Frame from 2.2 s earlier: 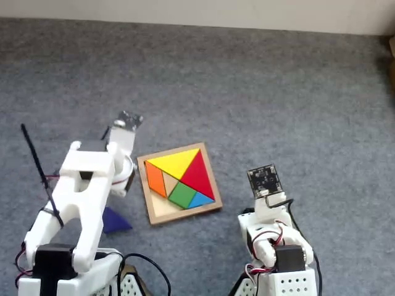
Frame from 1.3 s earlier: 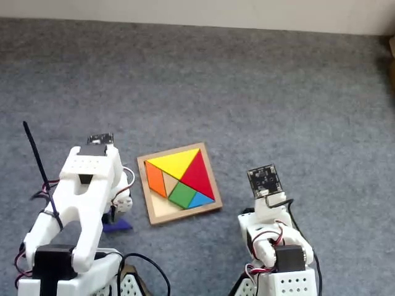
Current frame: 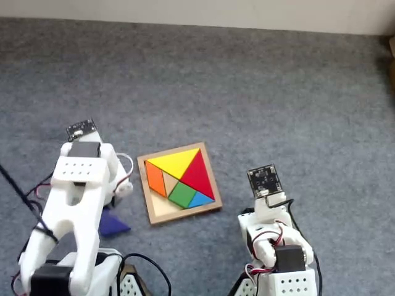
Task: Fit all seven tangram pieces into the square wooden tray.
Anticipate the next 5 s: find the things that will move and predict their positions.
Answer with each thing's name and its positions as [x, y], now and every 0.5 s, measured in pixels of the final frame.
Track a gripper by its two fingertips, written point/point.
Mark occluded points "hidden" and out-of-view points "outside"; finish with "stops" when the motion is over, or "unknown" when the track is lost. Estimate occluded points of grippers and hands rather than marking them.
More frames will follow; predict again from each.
purple triangle tangram piece: [111, 224] [110, 208] [110, 192] [109, 183] [109, 183] [109, 183] [109, 183] [110, 183] [111, 184] [116, 187] [148, 194]
left gripper: [104, 209]/[112, 205] [101, 196]/[116, 189] [99, 182]/[120, 172] [96, 177]/[126, 161] [96, 189]/[127, 169] [99, 195]/[126, 177] [100, 196]/[126, 179] [101, 195]/[125, 179] [101, 194]/[122, 181] [104, 196]/[127, 184] [134, 200]/[157, 190]

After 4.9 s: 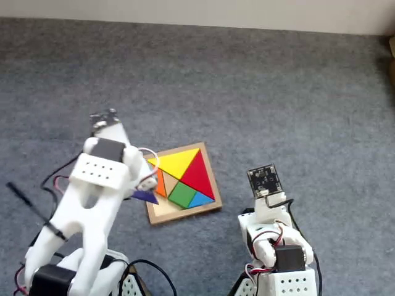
purple triangle tangram piece: [141, 192] [161, 199] [165, 204] stops
left gripper: [128, 199]/[151, 188] [147, 201]/[177, 189] [152, 192]/[183, 180] [144, 182]/[168, 173] [130, 177]/[144, 169] [118, 180]/[128, 174] [114, 193]/[124, 187] [115, 203]/[124, 197] [110, 207]/[119, 200] [104, 207]/[111, 199] [104, 207]/[112, 199]

